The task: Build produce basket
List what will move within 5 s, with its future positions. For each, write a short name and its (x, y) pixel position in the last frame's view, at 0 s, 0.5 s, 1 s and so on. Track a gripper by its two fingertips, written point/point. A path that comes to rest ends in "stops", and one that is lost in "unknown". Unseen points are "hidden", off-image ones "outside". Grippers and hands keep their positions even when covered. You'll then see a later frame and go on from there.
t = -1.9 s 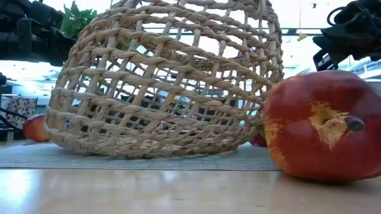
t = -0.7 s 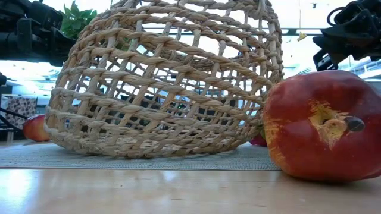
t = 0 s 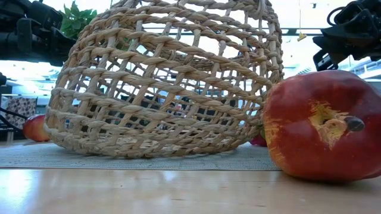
robot's right gripper: (318, 36)/(312, 42) (312, 31)/(306, 37) (304, 33)/(300, 39) (299, 64)/(300, 68) (287, 76)/(291, 83) (293, 94)/(300, 96) (294, 113)/(305, 112) (290, 122)/(302, 120) (296, 130)/(305, 127) (298, 115)/(306, 114) (266, 53)/(272, 62)

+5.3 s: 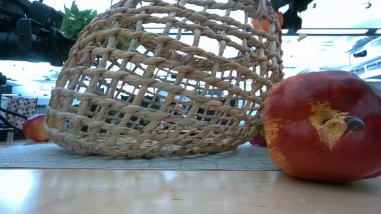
orange bell pepper: (267, 21) hidden hidden hidden hidden hidden hidden hidden hidden (218, 10) (198, 13)
robot's right gripper: (260, 16)/(264, 31) outside outside outside outside outside outside outside outside/(233, 19) (213, 22)/(225, 38) (194, 32)/(204, 38)

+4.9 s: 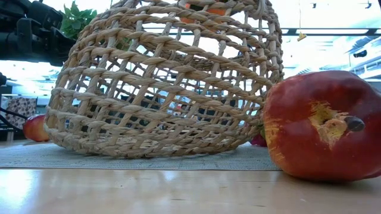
orange bell pepper: (202, 12) (182, 17) (177, 42) (175, 74) (174, 100) (175, 119) stops
robot's right gripper: (197, 28)/(208, 37) (190, 39)/(182, 29) (189, 64)/(175, 52) (193, 94)/(174, 83) (197, 108)/(180, 96) (185, 32)/(180, 26) outside outside (335, 25)/(310, 43) (340, 100)/(321, 101) (326, 69)/(310, 76)

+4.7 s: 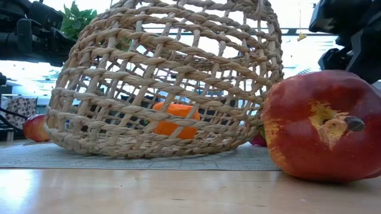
red tomato: hidden hidden hidden hidden hidden (270, 31) hidden hidden (223, 0) (221, 1) (219, 2)
robot's right gripper: (332, 102)/(314, 102) (326, 63)/(314, 69) (314, 95)/(321, 96) (311, 117)/(321, 117) (308, 127)/(317, 125) (281, 72)/(289, 80) outside outside (233, 3)/outside (225, 22)/(218, 9) (222, 18)/outside

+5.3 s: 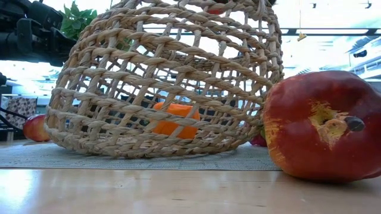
red tomato: (215, 1) (214, 2) (219, 0) (218, 0) hidden (211, 2) (195, 14) (178, 26) (165, 46) (164, 100) (223, 122)
robot's right gripper: (216, 12)/(216, 1) outside/(220, 19) outside/(212, 9) outside/(210, 12) outside outside/(207, 26) (210, 24)/(215, 45) (188, 36)/(198, 52) (171, 47)/(174, 57) (174, 71)/(178, 78) (198, 40)/(200, 52)

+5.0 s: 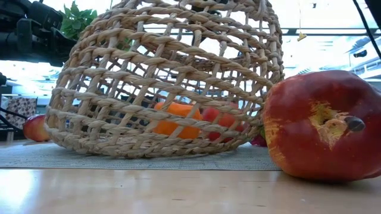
red tomato: (223, 122) (217, 121) (213, 122) (209, 122) stops
yellow bell pepper: hidden hidden hidden hidden hidden hidden hidden hidden hidden (301, 36) (269, 0)
robot's right gripper: (198, 40)/(200, 52) (251, 8)/(257, 19) (307, 23)/(312, 35) (358, 79)/(357, 83) outside/(373, 98) (379, 84)/(370, 87) (371, 110)/(355, 108) (370, 129)/(347, 119) (361, 121)/(343, 115) (298, 29)/(292, 43) outside

